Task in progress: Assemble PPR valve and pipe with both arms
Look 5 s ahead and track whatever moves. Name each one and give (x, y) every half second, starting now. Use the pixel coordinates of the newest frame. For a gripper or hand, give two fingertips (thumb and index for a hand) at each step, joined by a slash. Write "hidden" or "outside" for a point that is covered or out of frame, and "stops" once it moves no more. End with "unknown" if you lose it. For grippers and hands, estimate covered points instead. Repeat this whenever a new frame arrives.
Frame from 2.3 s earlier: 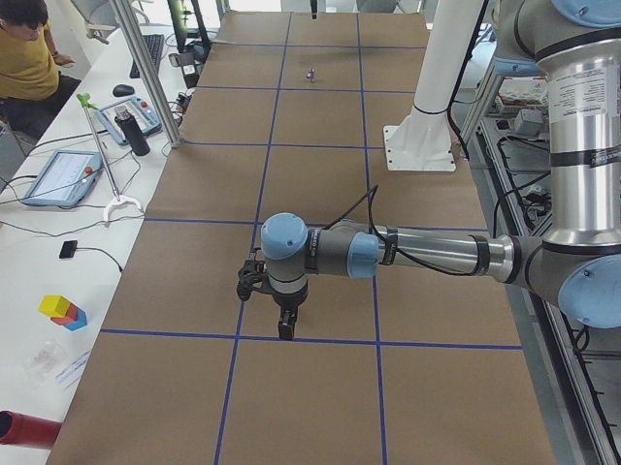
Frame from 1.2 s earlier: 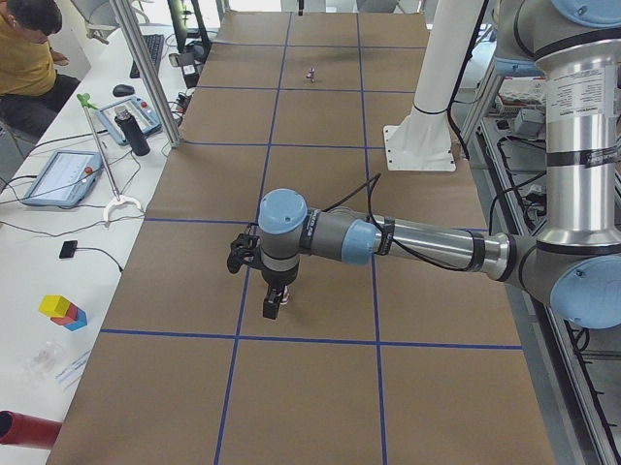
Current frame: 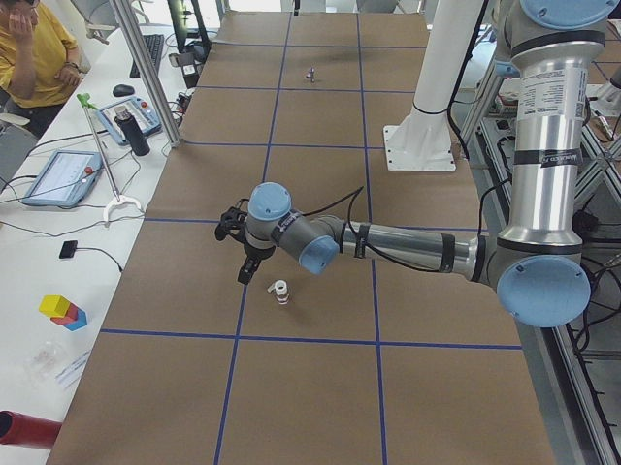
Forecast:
white PPR valve: (280, 292) (280, 292) (280, 292) (280, 292) (280, 292) (280, 292) (280, 292) (275, 271) (268, 241) (275, 198) (281, 158)
hand on the left: (14, 17)/(23, 13) (6, 21)/(14, 16) (13, 21)/(22, 16) (21, 20)/(31, 15) (28, 20)/(37, 15) (32, 20)/(41, 16) stops
robot's left gripper: (246, 279)/(261, 253) (269, 295)/(282, 269) (274, 301)/(286, 276) (274, 305)/(287, 281) (271, 305)/(282, 282) (271, 304)/(284, 281) (273, 303)/(284, 283) (274, 292)/(280, 281) (261, 249)/(267, 238) (263, 197)/(265, 188) (285, 158)/(283, 150)

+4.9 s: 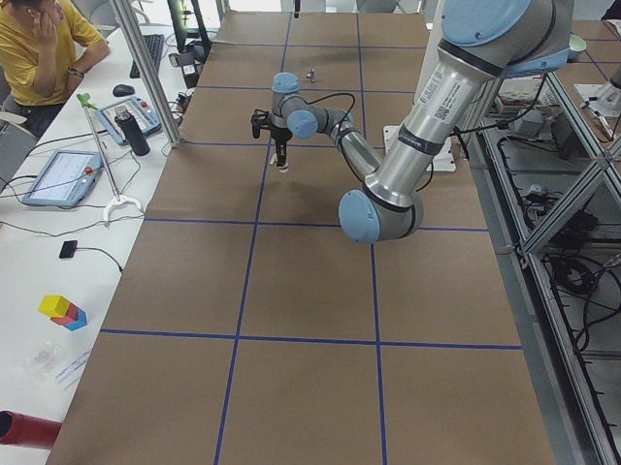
white PPR valve: (280, 161) (289, 133) (290, 132) (290, 134) stops
hand on the left: (36, 18)/(45, 14) (33, 19)/(42, 14) (27, 14)/(37, 12) (22, 10)/(32, 9) (20, 11)/(31, 10) (20, 12)/(31, 11) (20, 13)/(31, 12) (23, 16)/(33, 14) (51, 38)/(58, 35) (54, 41)/(61, 40) (50, 39)/(58, 40)
robot's left gripper: (283, 162)/(282, 154) (290, 137)/(287, 130) (290, 137)/(288, 130) (290, 140)/(288, 134) (291, 140)/(289, 133) (294, 141)/(292, 134) (294, 142)/(292, 132) (293, 136)/(291, 123) (290, 141)/(293, 126) (274, 167)/(287, 151) (249, 221)/(269, 202)
robot's right gripper: (298, 23)/(297, 13) (298, 23)/(297, 14) (298, 23)/(297, 14) (298, 23)/(296, 14) (298, 23)/(296, 14) (298, 23)/(297, 14) (298, 23)/(297, 14) (297, 23)/(296, 14) (297, 24)/(295, 15) (296, 36)/(294, 28) (299, 54)/(299, 46)

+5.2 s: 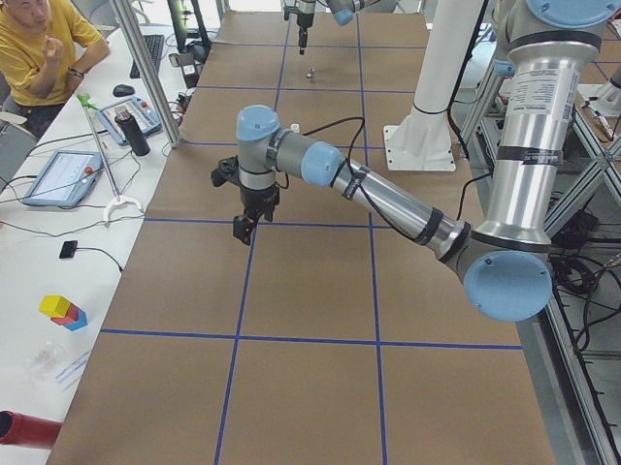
small metal pipe fitting: (310, 75) (310, 75) (310, 75) (310, 75) (310, 75) (310, 75) (306, 74) (300, 73) (295, 74) (291, 80) (288, 86)
hand on the left: (49, 39)/(56, 41) (24, 18)/(34, 22) (22, 17)/(32, 21) (23, 18)/(33, 21) (23, 19)/(33, 21) (23, 19)/(33, 21) (24, 19)/(33, 22) (24, 20)/(34, 22) (27, 20)/(36, 21) (34, 20)/(41, 15) (42, 20)/(47, 10)
robot's left gripper: (248, 255)/(268, 232) (251, 292)/(270, 265) (251, 293)/(271, 267) (251, 293)/(271, 267) (251, 293)/(271, 267) (252, 294)/(271, 268) (252, 295)/(271, 269) (254, 301)/(273, 274) (273, 321)/(287, 290) (289, 333)/(300, 299) (289, 333)/(299, 298)
robot's right gripper: (303, 62)/(302, 54) (315, 76)/(311, 67) (318, 79)/(313, 71) (315, 82)/(310, 75) (314, 81)/(311, 76) (314, 81)/(311, 77) (312, 80)/(311, 77) (307, 77)/(305, 74) (293, 75)/(292, 72) (285, 74)/(286, 71) (287, 89)/(289, 86)

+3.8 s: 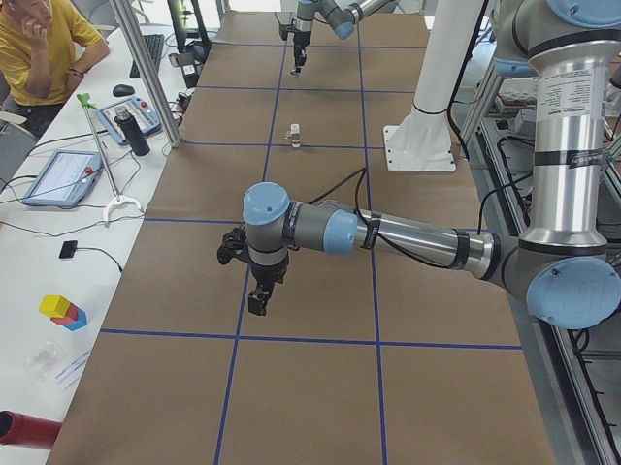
small metal pipe fitting: (296, 72) (292, 78) (289, 84) (287, 95) (289, 115) (291, 117) (293, 119) stops
hand on the left: (24, 20)/(34, 22) (32, 20)/(40, 17) (40, 20)/(45, 12) (46, 21)/(49, 8) (47, 21)/(49, 8) (46, 22)/(49, 9) (46, 23)/(49, 9) (46, 25)/(50, 11) (48, 28)/(52, 15) stops
robot's left gripper: (264, 315)/(280, 285) (288, 331)/(298, 298) stops
robot's right gripper: (297, 76)/(296, 73) (287, 74)/(286, 71) (286, 84)/(288, 81) (286, 103)/(290, 99) (289, 118)/(293, 115) (292, 122)/(297, 118) stops

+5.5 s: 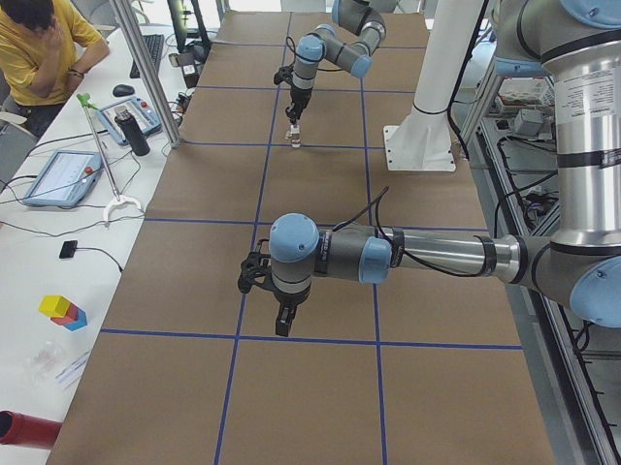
hand on the left: (48, 31)/(53, 18) (50, 32)/(55, 20) (51, 36)/(56, 25) (51, 43)/(58, 36) (43, 52)/(54, 47) (33, 80)/(44, 81) (24, 122)/(31, 129) (19, 148)/(24, 158) (19, 152)/(24, 161) stops
hand on the right: (67, 82)/(68, 93) (67, 82)/(68, 93) (67, 82)/(68, 93) (67, 82)/(68, 93) (67, 82)/(68, 93) (61, 74)/(60, 84) (51, 60)/(46, 69) (45, 40)/(38, 43) (44, 12)/(39, 2) (46, 12)/(42, 3) (49, 12)/(45, 3)
robot's left gripper: (285, 329)/(295, 296) (285, 329)/(295, 295) (285, 330)/(295, 296) (287, 333)/(297, 299) (295, 344)/(303, 309) (298, 347)/(303, 311) (291, 339)/(298, 304) (292, 340)/(299, 304) (296, 343)/(301, 307) (296, 340)/(302, 304) (295, 338)/(302, 303)
robot's right gripper: (293, 125)/(297, 122) (292, 126)/(296, 122) (287, 127)/(297, 117) (271, 106)/(281, 94) (253, 61)/(261, 51) (261, 33)/(262, 23) (284, 20)/(282, 10) (304, 20)/(302, 11) (310, 17)/(308, 9) stops

